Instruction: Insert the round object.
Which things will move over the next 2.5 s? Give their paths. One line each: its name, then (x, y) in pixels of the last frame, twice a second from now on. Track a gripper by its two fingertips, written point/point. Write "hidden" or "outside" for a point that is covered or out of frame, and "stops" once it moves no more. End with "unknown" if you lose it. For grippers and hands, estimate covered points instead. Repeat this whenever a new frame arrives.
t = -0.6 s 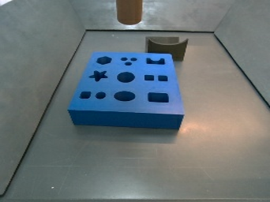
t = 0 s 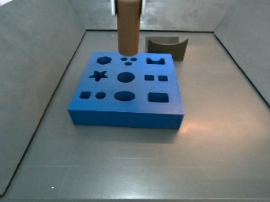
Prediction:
brown cylinder peg: (129, 26) (128, 55) (128, 59) (128, 57) (126, 57) (127, 63)
robot gripper: (115, 16)/(142, 16) (115, 47)/(140, 48) (116, 52)/(140, 53) (117, 51)/(141, 52) (115, 51)/(138, 52) (116, 57)/(138, 58)

